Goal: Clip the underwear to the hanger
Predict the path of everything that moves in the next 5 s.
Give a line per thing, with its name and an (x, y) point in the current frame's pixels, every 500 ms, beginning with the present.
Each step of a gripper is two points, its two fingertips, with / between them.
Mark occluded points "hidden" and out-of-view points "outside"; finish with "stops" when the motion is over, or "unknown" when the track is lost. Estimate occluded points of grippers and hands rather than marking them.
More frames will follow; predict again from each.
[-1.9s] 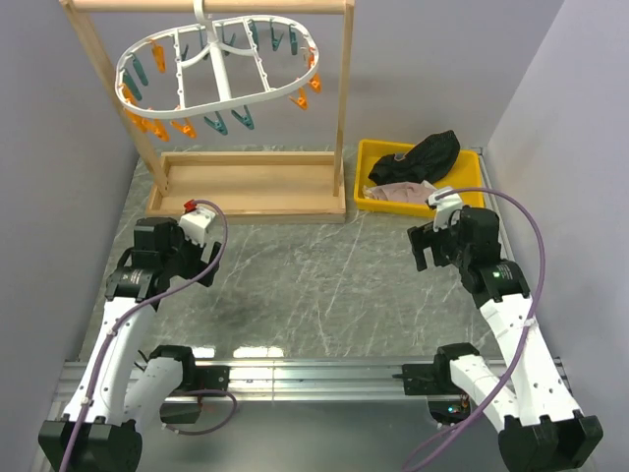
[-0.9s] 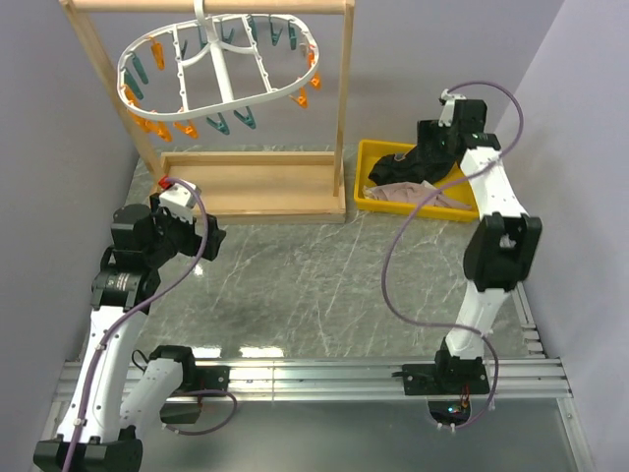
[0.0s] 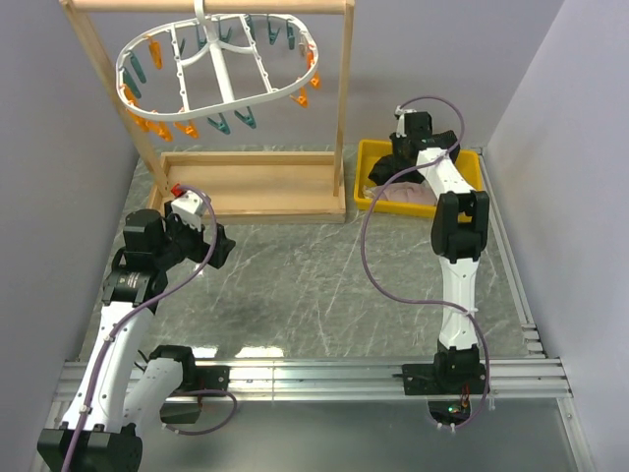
black striped underwear: (417, 161) (389, 187) (362, 214) (327, 241) (330, 289) (339, 305) (341, 306) (341, 306) (341, 292) (341, 280) (338, 278)
robot's left gripper: (203, 227)/(234, 242) (204, 225)/(234, 241) (206, 226)/(236, 245) (208, 227)/(237, 245) (224, 238)/(247, 258) (271, 246)/(287, 268) (303, 241)/(304, 268) (317, 250)/(307, 270) (327, 250)/(327, 250) (333, 225)/(333, 225) (315, 227)/(318, 231)
robot's right gripper: (396, 164)/(401, 164) (415, 124)/(415, 124) (428, 97)/(428, 97) (340, 181)/(340, 181) (382, 297)/(382, 297) (405, 291)/(406, 289) (394, 282)/(404, 268) (386, 288)/(396, 278) (390, 287)/(401, 278) (392, 273)/(401, 265) (386, 282)/(396, 273)

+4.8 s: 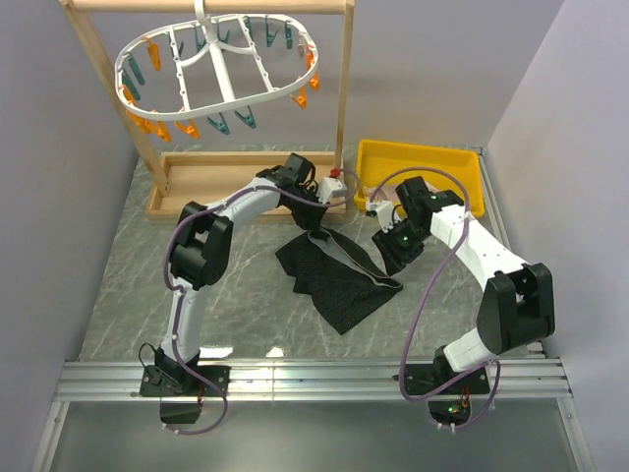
robot's left gripper: (318, 229)/(319, 231) (311, 225)/(317, 235) (302, 222)/(310, 233) (298, 220)/(308, 234) (295, 217)/(306, 232) (320, 225)/(316, 246) (331, 232)/(327, 244) (335, 209)/(335, 209) (328, 220)/(328, 220) (325, 223)/(325, 223) (317, 216)/(317, 216)
robot's right gripper: (388, 274)/(397, 267) (389, 284)/(400, 275) (377, 283)/(383, 278) (371, 282)/(378, 277) (369, 282)/(376, 278) (369, 278)/(377, 274) (377, 275)/(384, 272) (372, 275)/(379, 272) (363, 268)/(371, 263) (364, 269)/(370, 266) (376, 268)/(376, 268)

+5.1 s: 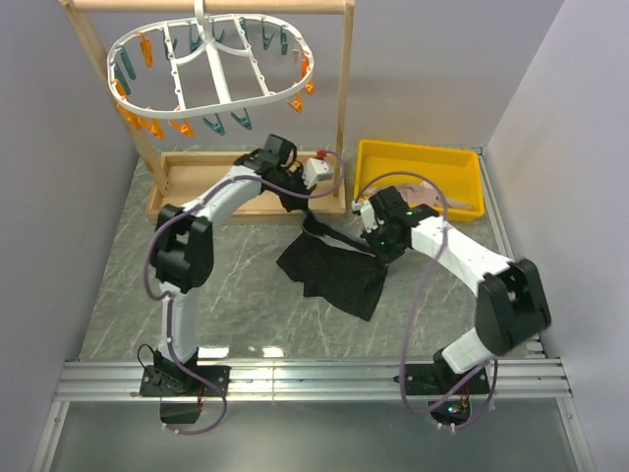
black striped underwear: (335, 266) (369, 276) (389, 285) (389, 287) (389, 287) (389, 287) (365, 262) (346, 280) (329, 309) (320, 299) (320, 298)
robot's left gripper: (308, 209)/(308, 209) (274, 201)/(274, 201) (256, 235)/(266, 249) (325, 271)/(319, 289) (350, 281)/(341, 292) (351, 287)/(351, 287) (333, 223)/(333, 223) (287, 258)/(287, 258) (284, 270)/(284, 270) (273, 237)/(277, 244) (257, 250)/(269, 261)
robot's right gripper: (382, 262)/(382, 262) (401, 256)/(401, 256) (401, 265)/(401, 265) (414, 286)/(414, 286) (416, 283)/(416, 283) (415, 282)/(415, 282) (418, 258)/(418, 258) (411, 256)/(411, 256) (383, 282)/(383, 282) (357, 265)/(368, 251) (369, 268)/(382, 261)

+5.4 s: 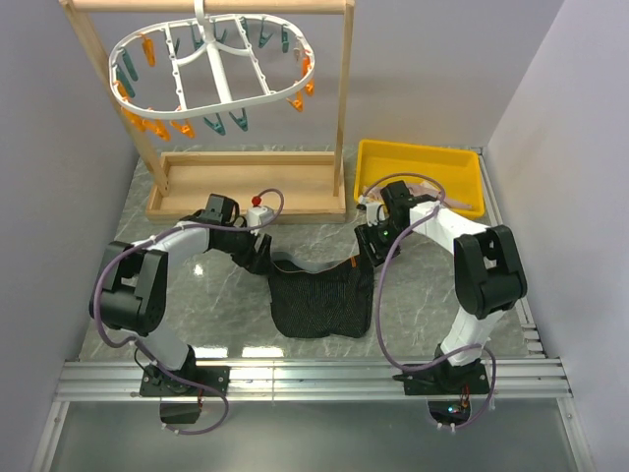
black striped underwear: (320, 297) (320, 297) (323, 260) (323, 267) (319, 287) (306, 287) (292, 280) stops
robot's left gripper: (261, 263)/(274, 273) (269, 260)/(278, 268) (273, 245)/(273, 245) (258, 216)/(258, 216) (251, 262)/(251, 262) (258, 245)/(258, 245) (236, 246)/(238, 247) (219, 242)/(235, 255) (205, 218)/(233, 241) (175, 150)/(189, 151) (167, 130)/(176, 128)
robot's right gripper: (361, 269)/(373, 265) (360, 266)/(368, 264) (369, 245)/(369, 245) (397, 215)/(397, 215) (381, 263)/(381, 263) (357, 251)/(365, 247) (351, 246)/(367, 238) (362, 229)/(385, 212) (349, 191)/(375, 172) (275, 173)/(298, 151) (235, 165)/(252, 146)

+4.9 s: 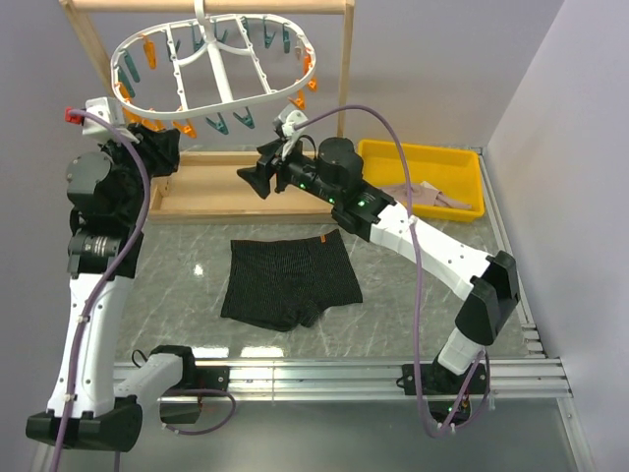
robot's left gripper: (166, 131)/(175, 129) (169, 122)/(176, 120) (175, 119)/(179, 118) (169, 117)/(177, 115) (168, 115)/(168, 115) (181, 119)/(181, 119) (186, 121)/(186, 121) (187, 122)/(187, 122) (187, 123)/(187, 123) (169, 136)/(188, 135) (181, 137)/(201, 134)
robot's right gripper: (238, 170)/(257, 149) (221, 163)/(234, 145) (206, 158)/(219, 140) (206, 159)/(217, 141) (204, 160)/(214, 142) (196, 155)/(205, 137) (195, 147)/(206, 129) (193, 148)/(203, 134) (192, 140)/(194, 138) stops

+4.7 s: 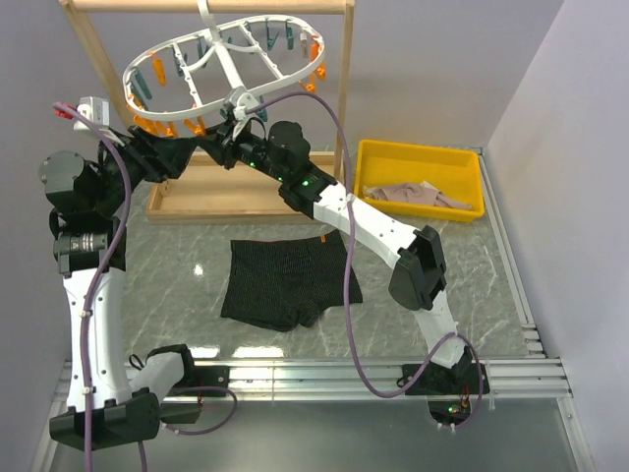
robot's left gripper: (173, 138)/(194, 138) (188, 135)/(205, 131) (180, 128)/(198, 122) (184, 123)/(198, 118) (186, 119)/(196, 116) (186, 110)/(186, 110) stops
robot's right gripper: (192, 138)/(195, 135) (190, 139)/(193, 136) (190, 139)/(193, 136) (190, 138)/(193, 135) (190, 137)/(193, 134) (190, 165)/(203, 150) (227, 234)/(238, 216) (249, 258)/(260, 237) (249, 257)/(259, 236) (249, 252)/(260, 232) (250, 262)/(261, 238)

